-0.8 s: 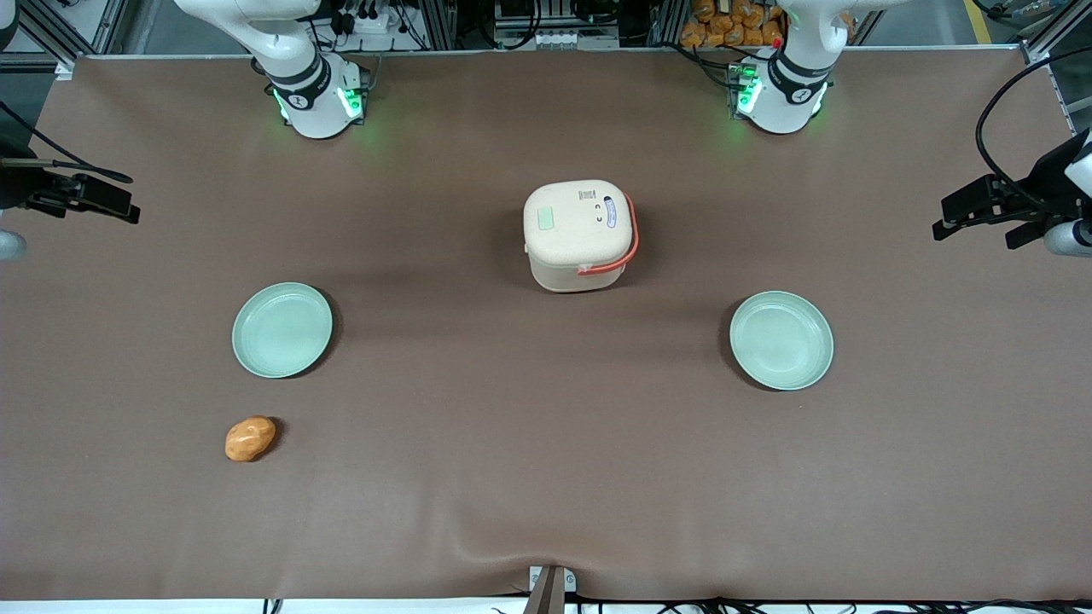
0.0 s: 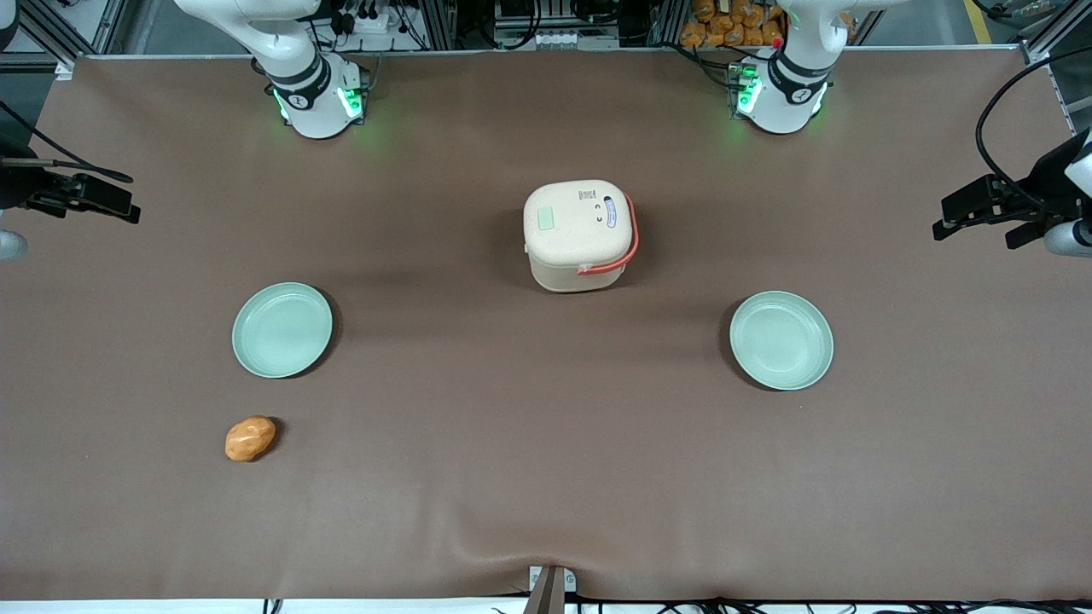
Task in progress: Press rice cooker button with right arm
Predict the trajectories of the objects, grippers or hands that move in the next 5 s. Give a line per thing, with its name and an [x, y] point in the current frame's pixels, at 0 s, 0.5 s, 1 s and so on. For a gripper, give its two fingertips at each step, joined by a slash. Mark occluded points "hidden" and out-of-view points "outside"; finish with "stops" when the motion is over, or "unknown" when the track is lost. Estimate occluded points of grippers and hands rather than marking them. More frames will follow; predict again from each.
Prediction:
gripper: [68, 211]/[135, 216] [64, 210]/[132, 216] [95, 212]/[164, 209] [222, 208]/[287, 187] [337, 217]/[380, 200] [462, 197]/[465, 197] [521, 192]/[522, 192] [547, 211]/[547, 211] stops

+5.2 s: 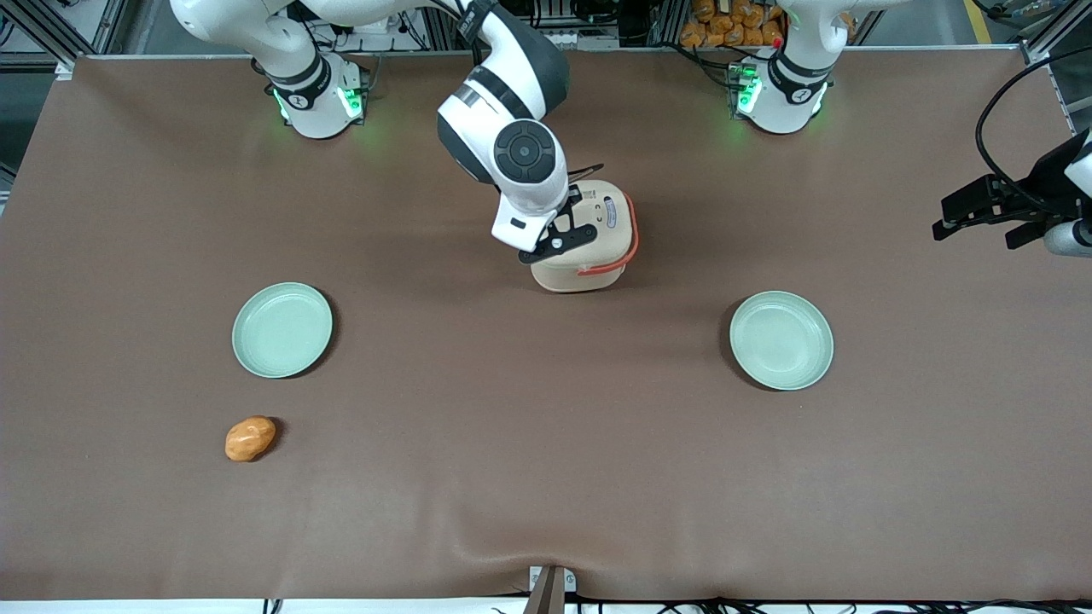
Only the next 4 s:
gripper: [547, 216]/[548, 216] [547, 216]/[548, 215] [531, 208]/[540, 205] [490, 221]/[535, 204] [336, 241]/[396, 231] [153, 226]/[218, 230] [63, 214]/[133, 217] [54, 205]/[125, 208] [39, 204]/[109, 208]

